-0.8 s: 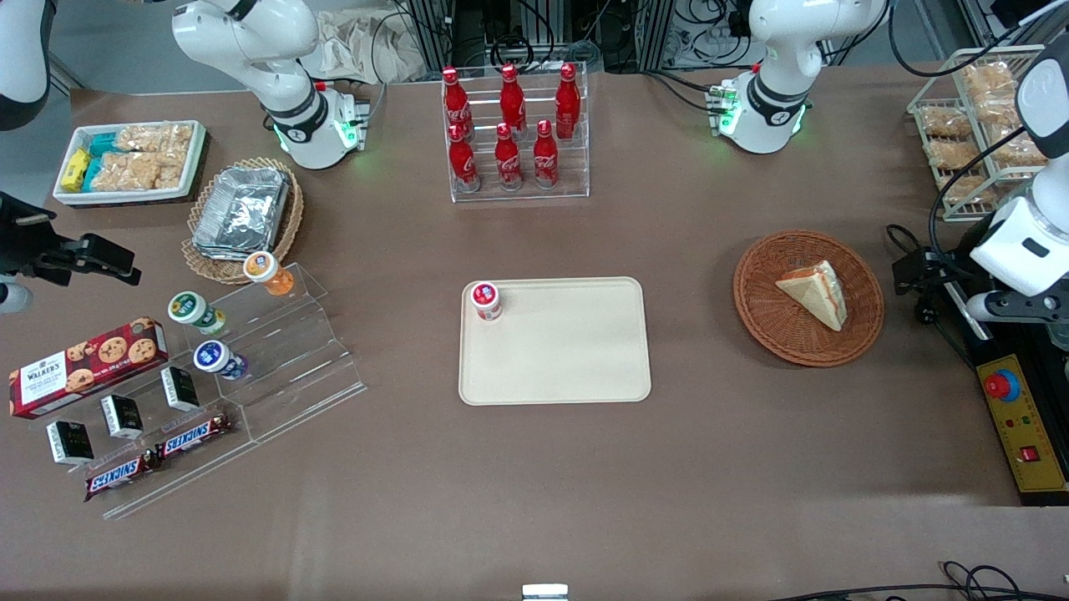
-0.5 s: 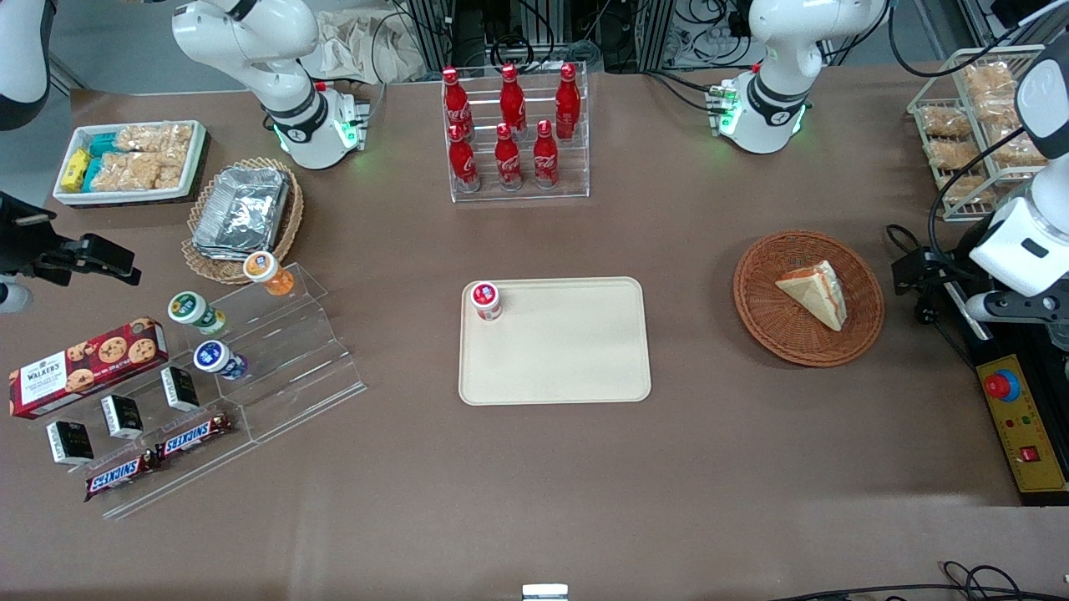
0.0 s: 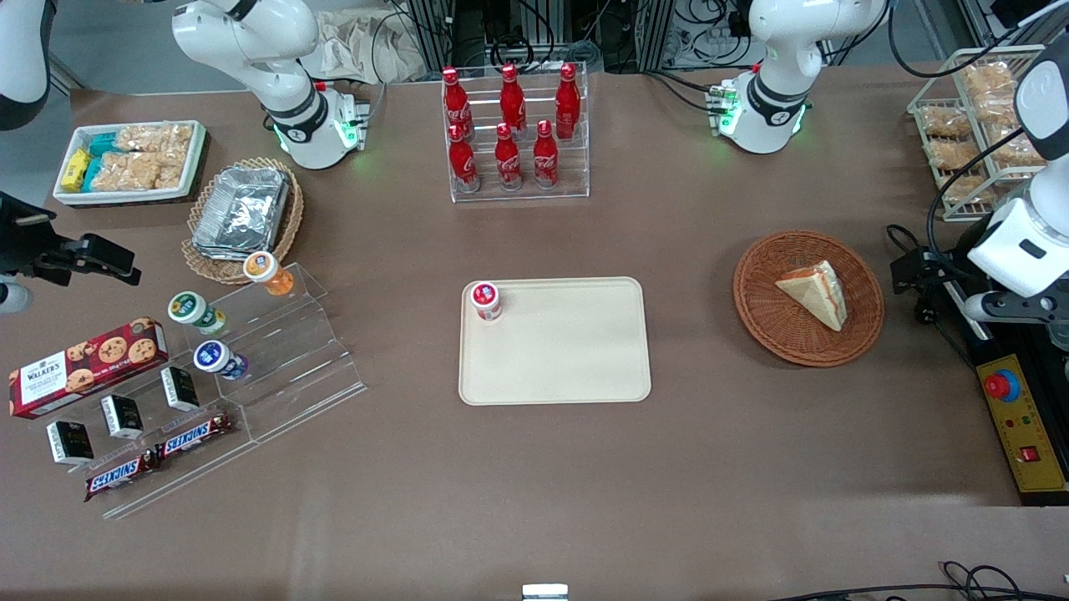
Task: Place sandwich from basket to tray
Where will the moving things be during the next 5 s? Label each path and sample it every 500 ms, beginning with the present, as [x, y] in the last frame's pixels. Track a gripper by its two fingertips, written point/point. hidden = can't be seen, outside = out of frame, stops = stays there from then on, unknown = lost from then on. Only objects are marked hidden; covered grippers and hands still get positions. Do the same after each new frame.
triangular sandwich: [815, 292] [815, 292] [815, 292] [815, 292] [815, 292] [815, 292] [815, 295] [828, 292] [861, 288] [840, 298] [760, 319]
gripper: [895, 289]/[962, 290] [889, 278]/[953, 275] [862, 274]/[916, 260] [845, 275]/[883, 248] [826, 290]/[854, 257] [806, 300]/[831, 268] [804, 301]/[820, 277] [817, 298]/[826, 283] [851, 289]/[863, 272] [871, 293]/[886, 282] [775, 303]/[793, 296]

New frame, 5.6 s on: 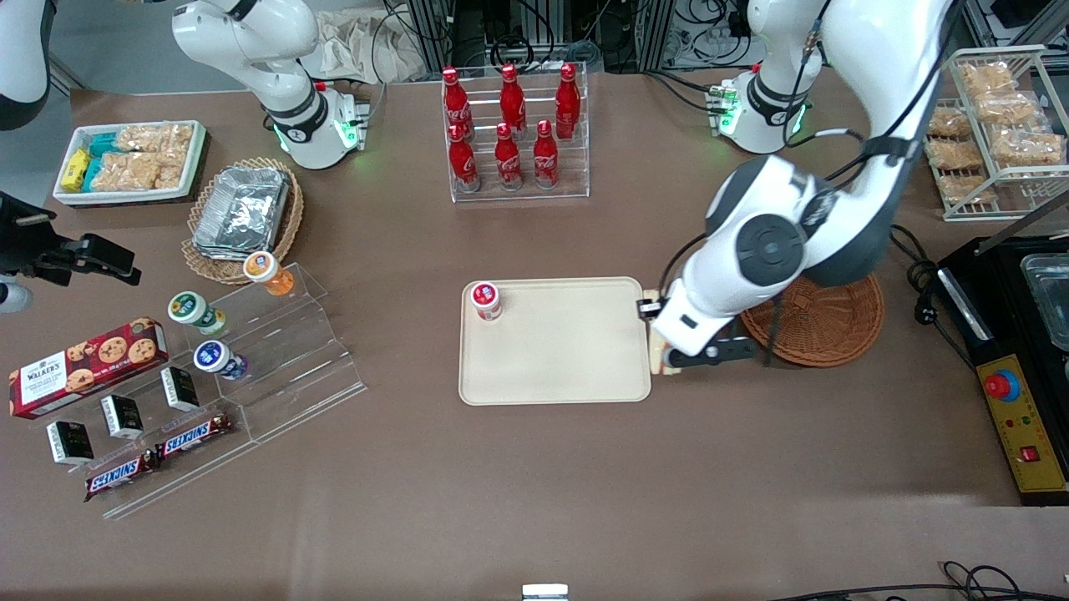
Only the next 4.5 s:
triangular sandwich: [663, 346] hidden hidden hidden hidden [630, 349] stops
gripper: [656, 319]/[674, 316] [629, 326]/[646, 325] [627, 336]/[643, 334] [618, 338]/[641, 336] [621, 340]/[668, 334] [659, 332]/[713, 324] [755, 335]/[815, 332] [860, 317]/[924, 318] [905, 281]/[973, 280] [905, 282]/[973, 280]

